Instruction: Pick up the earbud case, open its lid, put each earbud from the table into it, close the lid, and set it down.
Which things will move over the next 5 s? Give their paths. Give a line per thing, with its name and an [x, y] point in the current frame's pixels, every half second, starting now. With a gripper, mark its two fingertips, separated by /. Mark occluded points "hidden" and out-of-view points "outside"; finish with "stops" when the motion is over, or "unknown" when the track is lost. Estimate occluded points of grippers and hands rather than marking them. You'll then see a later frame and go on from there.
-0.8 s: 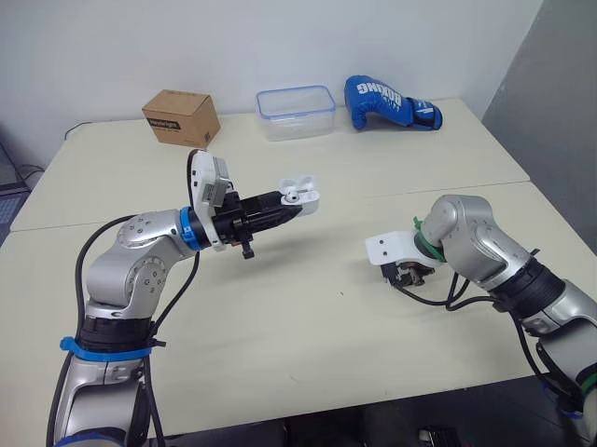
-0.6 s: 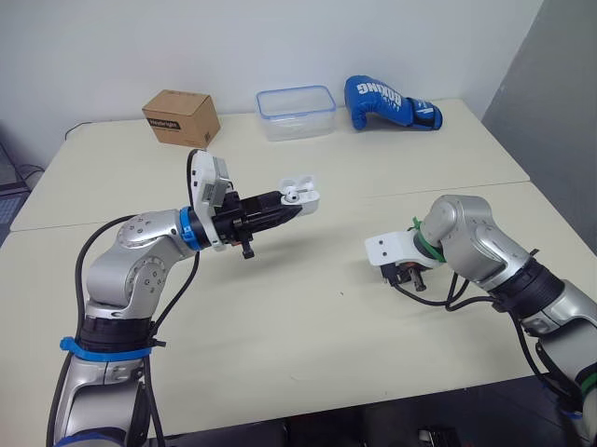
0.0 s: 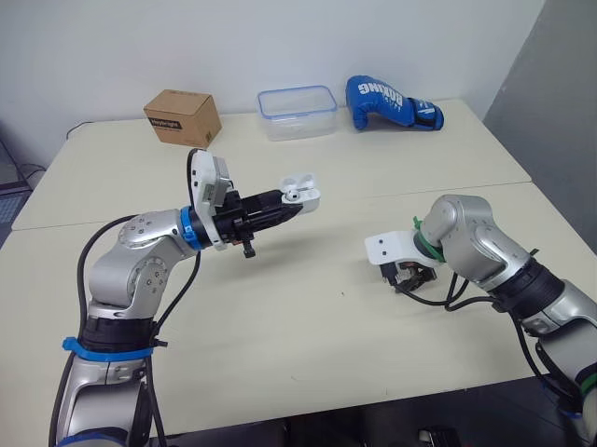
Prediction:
white earbud case: [300, 194] [299, 193] [299, 193] [299, 193] [299, 193] [295, 191] [298, 186] [300, 181] [302, 177] [303, 174] [303, 171]
white earbud: [293, 195] [292, 194] [292, 194] [292, 194] [291, 193] [287, 192] [290, 187] [293, 182] [295, 177] [295, 174] [297, 171]
white earbud: hidden hidden hidden hidden hidden [361, 192] [335, 168] [313, 163] [310, 163] [310, 165] [310, 169]
left gripper: [304, 206]/[296, 192] [302, 205]/[294, 191] [302, 205]/[294, 191] [302, 205]/[294, 191] [302, 204]/[293, 191] [298, 202]/[290, 189] [301, 197]/[293, 184] [304, 191]/[295, 179] [307, 186]/[298, 174] [307, 183]/[298, 172] [309, 180]/[300, 168]
right gripper: [396, 291]/[404, 270] [399, 294]/[409, 265] [397, 290]/[404, 273] [399, 286]/[402, 276] [393, 269]/[395, 265] [359, 200]/[363, 196] [327, 162]/[332, 158] [306, 159]/[311, 154] [302, 160]/[307, 155] [303, 161]/[308, 155] [306, 160]/[313, 153]

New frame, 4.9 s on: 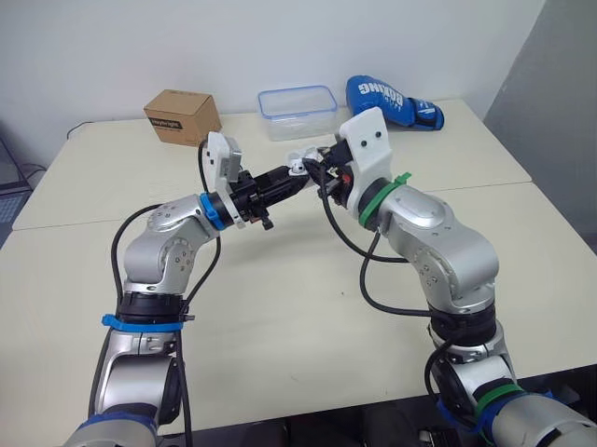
white earbud case: [304, 169] [300, 179] [299, 189] [304, 193] [309, 197] [307, 201] [304, 201] [299, 211] [298, 233] [305, 262] [306, 261]
white earbud: [298, 169] [293, 179] [290, 188] [295, 192] [300, 197] hidden hidden hidden hidden hidden hidden
white earbud: [311, 167] [308, 177] [307, 185] [312, 190] [318, 194] hidden hidden hidden hidden hidden hidden
left gripper: [310, 178]/[300, 166] [305, 189]/[296, 176] [301, 199]/[294, 185] [306, 204]/[298, 189] [311, 209]/[302, 193] [309, 210]/[301, 196] [306, 209]/[299, 195] [301, 217]/[295, 204] [301, 235]/[296, 227] [308, 262]/[303, 257] [309, 260]/[304, 255]
right gripper: [302, 162]/[310, 155] [321, 151]/[326, 145] [334, 145]/[336, 141] [322, 160]/[324, 157] [311, 176]/[312, 172] [304, 181]/[305, 178] [302, 197]/[303, 194] [328, 215]/[328, 211] [354, 224]/[353, 220] [357, 236]/[356, 233] [371, 249]/[371, 245]

